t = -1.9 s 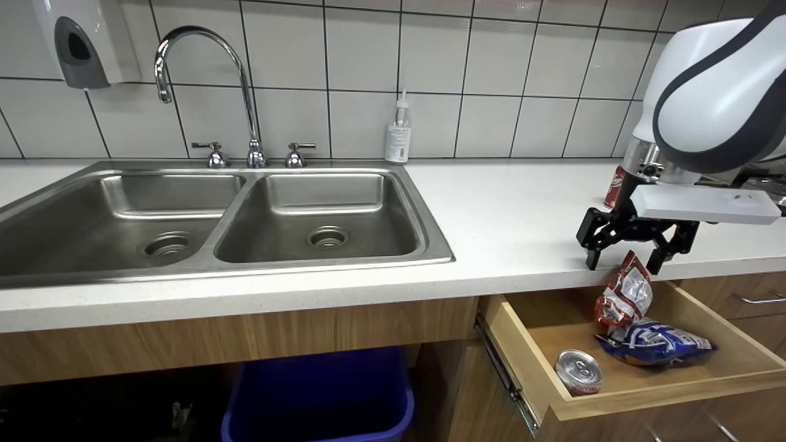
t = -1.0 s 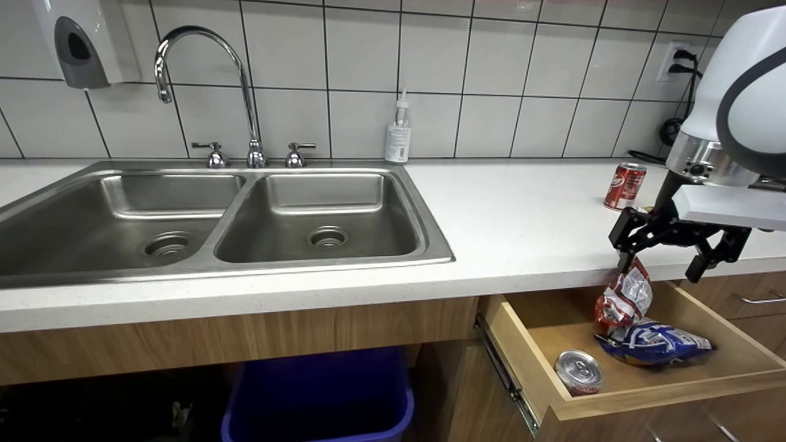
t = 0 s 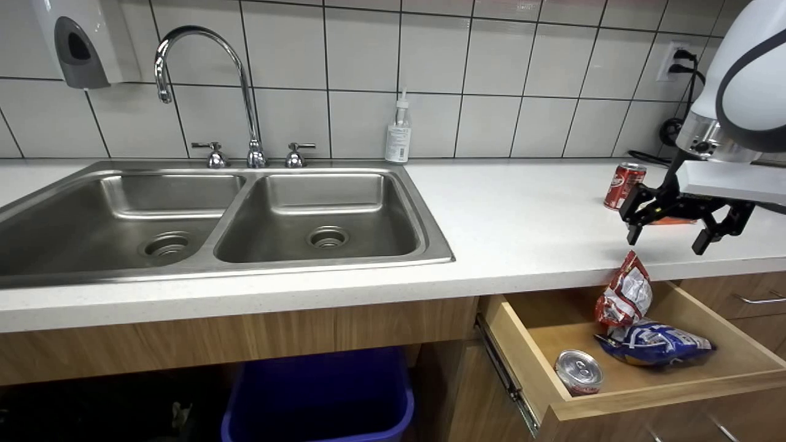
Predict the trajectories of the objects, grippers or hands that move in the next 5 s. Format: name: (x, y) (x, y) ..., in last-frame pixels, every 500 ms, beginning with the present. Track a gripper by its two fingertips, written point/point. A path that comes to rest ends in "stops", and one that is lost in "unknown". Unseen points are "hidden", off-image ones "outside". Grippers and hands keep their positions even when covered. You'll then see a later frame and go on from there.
gripper: (694, 250)/(633, 244) (690, 257)/(630, 251) (689, 263)/(630, 258) (705, 273)/(643, 270) (718, 286)/(653, 285) (726, 292)/(660, 291) (747, 296)/(677, 294) (770, 299)/(697, 297) (772, 295)/(698, 293) (765, 286)/(693, 285) (765, 286)/(693, 287)

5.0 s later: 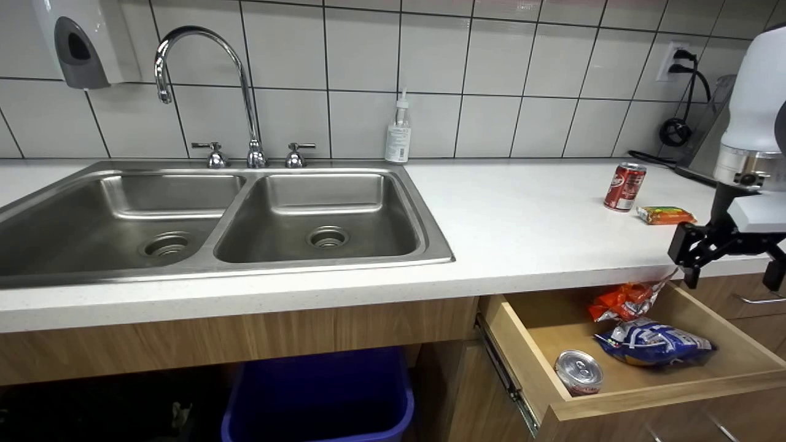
blue chip bag: (655, 344) (655, 344) (655, 344) (655, 344) (655, 344) (655, 344) (652, 342) (646, 336) (639, 331) (631, 324) (624, 319)
silver-topped soda can: (578, 374) (578, 374) (578, 374) (578, 374) (578, 374) (578, 374) (576, 371) (569, 363) (562, 355) (554, 344) (545, 333)
wooden drawer with metal handle: (639, 366) (639, 366) (639, 366) (639, 366) (639, 366) (639, 366) (636, 363) (629, 356) (622, 349) (613, 341) (604, 332)
gripper: (765, 286)/(693, 287) (773, 301)/(699, 305) outside/(710, 336) outside/(709, 349) outside/(722, 376) outside/(737, 408) outside/(741, 426) outside/(722, 412) (768, 380)/(700, 395) (751, 369)/(685, 382) (738, 361)/(675, 373)

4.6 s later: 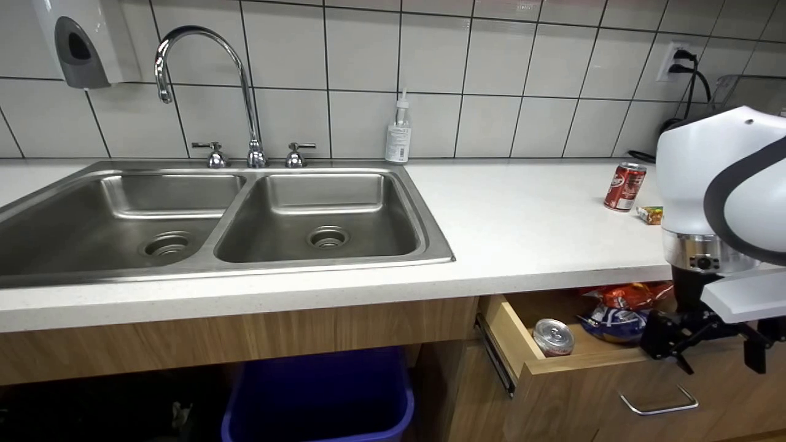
red chip bag: (628, 292) (626, 290) (621, 287) (614, 284) (608, 280) hidden hidden hidden (603, 277) stops
blue chip bag: (629, 323) (623, 318) (617, 312) (611, 306) hidden hidden hidden hidden hidden hidden hidden
silver-topped soda can: (553, 341) (543, 331) (537, 322) (530, 312) (523, 302) (519, 295) stops
wooden drawer with metal handle: (612, 339) (602, 331) (595, 324) (589, 317) (582, 309) (578, 305) stops
gripper: (750, 368)/(684, 381) (735, 358)/(672, 370) (722, 347)/(661, 359) (707, 336)/(649, 347) (691, 325)/(637, 335) (681, 316)/(629, 326) (680, 313)/(629, 325) (683, 312)/(633, 324) (686, 305)/(637, 318) (687, 294)/(639, 307) (680, 271)/(632, 283)

